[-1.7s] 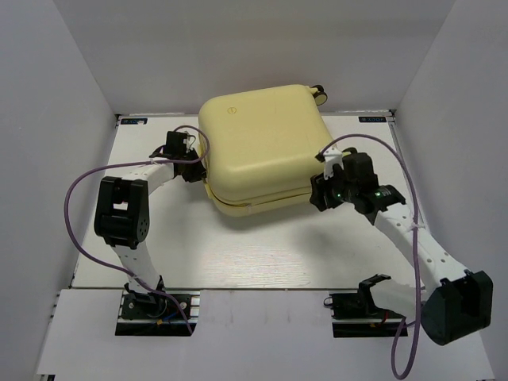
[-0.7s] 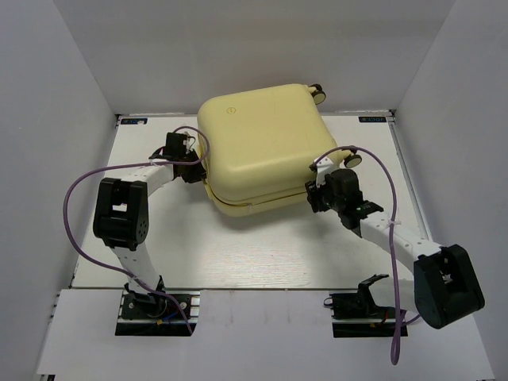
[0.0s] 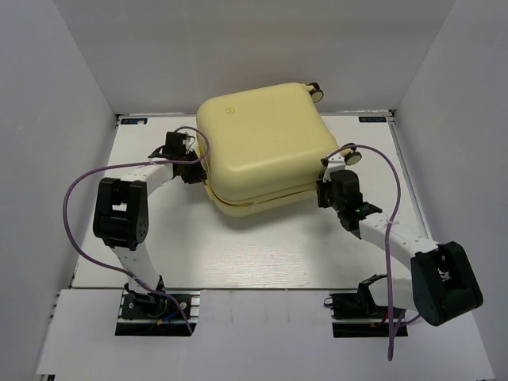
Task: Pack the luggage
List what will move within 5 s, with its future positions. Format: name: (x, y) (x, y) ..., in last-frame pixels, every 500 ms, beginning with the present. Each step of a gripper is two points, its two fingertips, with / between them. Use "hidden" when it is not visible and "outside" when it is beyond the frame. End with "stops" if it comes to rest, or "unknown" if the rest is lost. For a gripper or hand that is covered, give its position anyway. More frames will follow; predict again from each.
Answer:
pale yellow hard-shell suitcase: (264, 149) (263, 142) (261, 136) (259, 131) (258, 130) (258, 129) (258, 130) (245, 136) (234, 143) (226, 149) (221, 151)
robot's left gripper: (204, 180)/(207, 178) (204, 180)/(206, 178) (200, 171)/(203, 170) (197, 166)/(199, 164) (196, 166)/(199, 164) (196, 166)/(198, 164) (194, 166)/(197, 164) (179, 155)/(182, 154) (155, 158)/(175, 149) (130, 118)/(160, 110) (213, 175)/(242, 179)
robot's right gripper: (319, 190)/(319, 190) (328, 177)/(328, 177) (327, 163)/(327, 163) (325, 153)/(325, 153) (324, 151)/(324, 151) (325, 144)/(325, 144) (314, 125)/(314, 125) (300, 145)/(300, 145) (292, 166)/(292, 166) (279, 182)/(279, 182) (269, 193)/(269, 193)

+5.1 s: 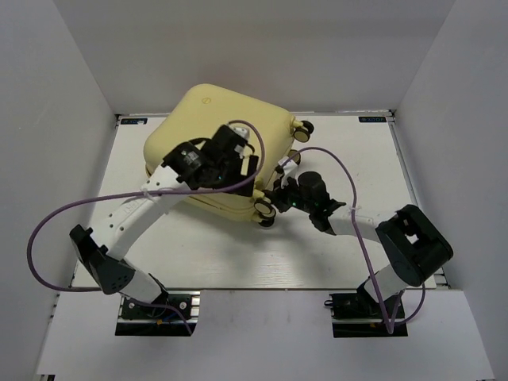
pale yellow hard-shell suitcase: (220, 151) (218, 150) (218, 150) (218, 150) (218, 150) (218, 150) (221, 143) (223, 133) (212, 132) (206, 132) (206, 132)
robot's left gripper: (220, 184)/(249, 190) (235, 219)/(263, 220) (247, 211)/(274, 206) (246, 212)/(267, 206) (254, 209)/(265, 205) (250, 212)/(258, 207) (241, 211)/(246, 207) (212, 200)/(215, 197) (179, 195)/(181, 191) (119, 198)/(143, 185) (222, 157)/(252, 158)
robot's right gripper: (266, 196)/(266, 196) (263, 198)/(263, 198) (263, 198)/(263, 198) (265, 199)/(265, 199) (265, 199)/(265, 199) (268, 197)/(268, 197) (283, 173)/(283, 173) (298, 157)/(298, 157) (287, 148)/(287, 148) (274, 151)/(274, 151) (273, 150)/(273, 150)

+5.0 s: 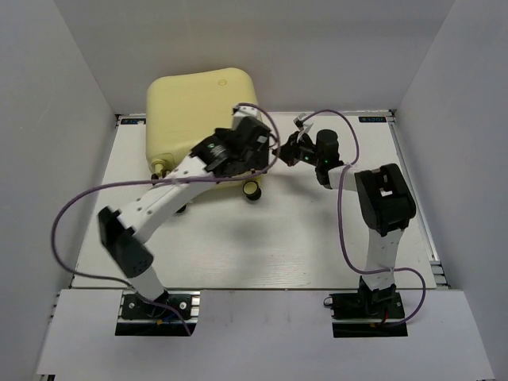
pale yellow hard-shell suitcase: (206, 132) (206, 132) (206, 137) (207, 150) (207, 156) (201, 146) (198, 139) (198, 137) (198, 136) (202, 130) (206, 128)
robot's left gripper: (228, 157)/(257, 158) (245, 165)/(270, 165) (247, 166)/(263, 166) (220, 208)/(238, 208) (212, 220)/(230, 217) (199, 213)/(216, 205) (108, 210)/(108, 210) (119, 216)/(134, 205) (126, 175)/(136, 164) (132, 145)/(145, 133) (132, 145)/(149, 131)
robot's right gripper: (273, 150)/(273, 150) (274, 151)/(274, 151) (275, 158)/(275, 158) (274, 175)/(274, 175) (286, 144)/(286, 144) (281, 132)/(281, 132) (279, 145)/(279, 145) (278, 144)/(278, 144) (278, 145)/(278, 145) (274, 153)/(274, 153) (271, 162)/(271, 162)

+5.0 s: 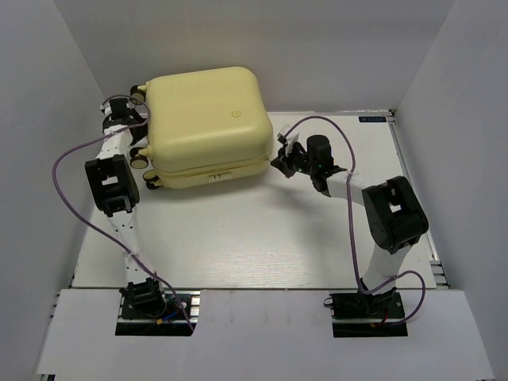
pale yellow hard-shell suitcase: (206, 128) (207, 132) (207, 132) (207, 132) (207, 131) (207, 129) (204, 126) (200, 125) (199, 126) (208, 135) (222, 138)
robot's left gripper: (130, 147)/(147, 134) (85, 150)/(103, 129) (139, 199)/(152, 173) (148, 185)/(151, 158) (151, 169)/(151, 156) (143, 169)/(147, 153) (135, 159)/(142, 143) (125, 147)/(134, 133) (125, 143)/(135, 130) (135, 126)/(146, 116) (151, 120)/(163, 111)
robot's right gripper: (271, 162)/(271, 162) (273, 161)/(273, 161) (273, 161)/(273, 161) (274, 161)/(274, 161) (274, 161)/(274, 161) (282, 151)/(282, 151) (271, 133)/(271, 133) (269, 114)/(269, 114) (271, 112)/(271, 112) (280, 142)/(280, 142) (298, 148)/(298, 148)

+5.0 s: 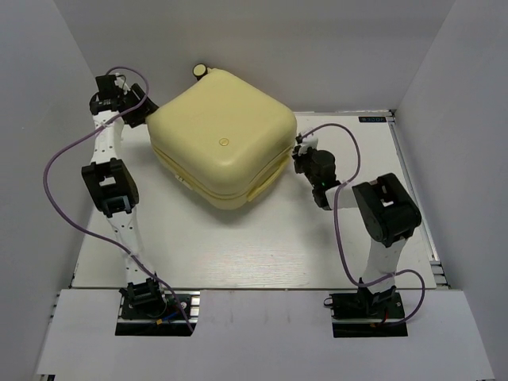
pale yellow hard-shell suitcase: (221, 138) (233, 133) (238, 133) (234, 143) (231, 151) (230, 149) (229, 146) (236, 127) (245, 124) stops
robot's left gripper: (149, 120)/(161, 110) (164, 127)/(177, 116) (145, 128)/(166, 118) (166, 127)/(195, 125) (141, 186)/(161, 178) (154, 200)/(154, 200) (151, 182)/(151, 182) (156, 152)/(156, 152) (165, 135)/(165, 135) (139, 142)/(159, 127) (164, 181)/(167, 179)
robot's right gripper: (295, 150)/(295, 150) (309, 127)/(309, 127) (305, 137)/(305, 137) (295, 143)/(295, 143) (293, 148)/(293, 148) (294, 149)/(294, 149) (296, 144)/(296, 144) (306, 116)/(306, 116) (305, 101)/(305, 101) (305, 109)/(305, 109) (305, 113)/(305, 113)

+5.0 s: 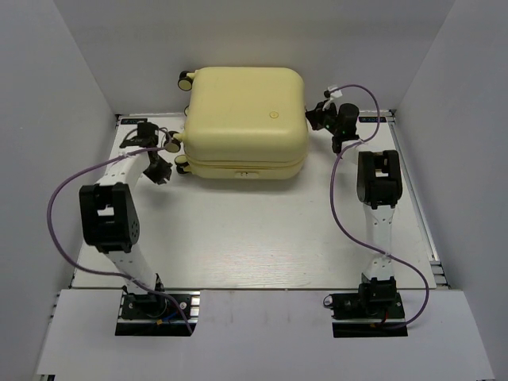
pale yellow hard-shell suitcase: (245, 124) (245, 124) (245, 124) (241, 142) (220, 147) (219, 146) stops
robot's left gripper: (164, 182)/(167, 179) (169, 186)/(174, 181) (157, 187)/(174, 172) (174, 196)/(192, 182) (149, 190)/(166, 175) (142, 189)/(162, 172) (189, 223)/(213, 209) (219, 223)/(233, 215) (181, 227)/(193, 217) (163, 223)/(176, 211) (176, 237)/(199, 221)
robot's right gripper: (305, 113)/(305, 113) (304, 119)/(313, 118) (306, 129)/(306, 129) (297, 174)/(299, 174) (242, 210)/(249, 206) (275, 191)/(297, 184) (295, 180)/(316, 175) (313, 155)/(333, 155) (288, 146)/(302, 142) (283, 155)/(296, 150) (312, 163)/(327, 161)

